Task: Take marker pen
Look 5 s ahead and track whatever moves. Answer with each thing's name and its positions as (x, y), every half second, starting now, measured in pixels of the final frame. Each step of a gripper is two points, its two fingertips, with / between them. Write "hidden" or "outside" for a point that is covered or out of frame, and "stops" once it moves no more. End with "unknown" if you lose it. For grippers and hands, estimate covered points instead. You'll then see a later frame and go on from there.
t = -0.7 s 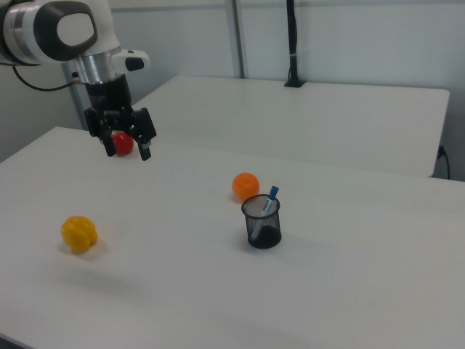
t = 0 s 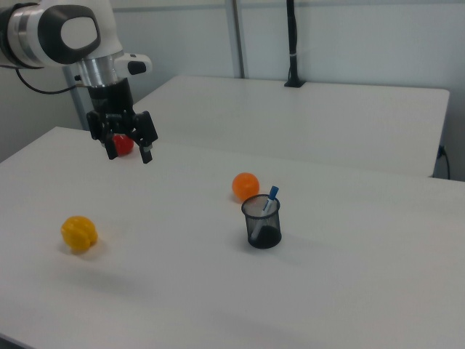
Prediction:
blue and white marker pen: (264, 213) (264, 213) (264, 213) (264, 213) (264, 213) (264, 213) (264, 214) (267, 215) (264, 191) (262, 167) (211, 171)
gripper: (148, 162)/(117, 159) (170, 169)/(139, 164) (217, 176)/(188, 168) (256, 177)/(230, 166) (283, 192)/(259, 182) (286, 196)/(270, 188) (284, 195)/(275, 191) (281, 195)/(277, 192) (283, 176)/(278, 173) (277, 138)/(272, 136) (224, 147)/(219, 146)

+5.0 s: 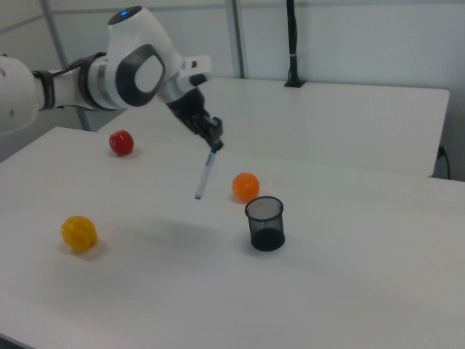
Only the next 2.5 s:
blue and white marker pen: (207, 172) (183, 192) (159, 213) (137, 233) (138, 236) (139, 239)
gripper: (219, 149)/(214, 147) (159, 169)/(155, 168) (148, 194)/(143, 194) (153, 214)/(148, 214) (160, 212)/(141, 210) (160, 193)/(135, 191)

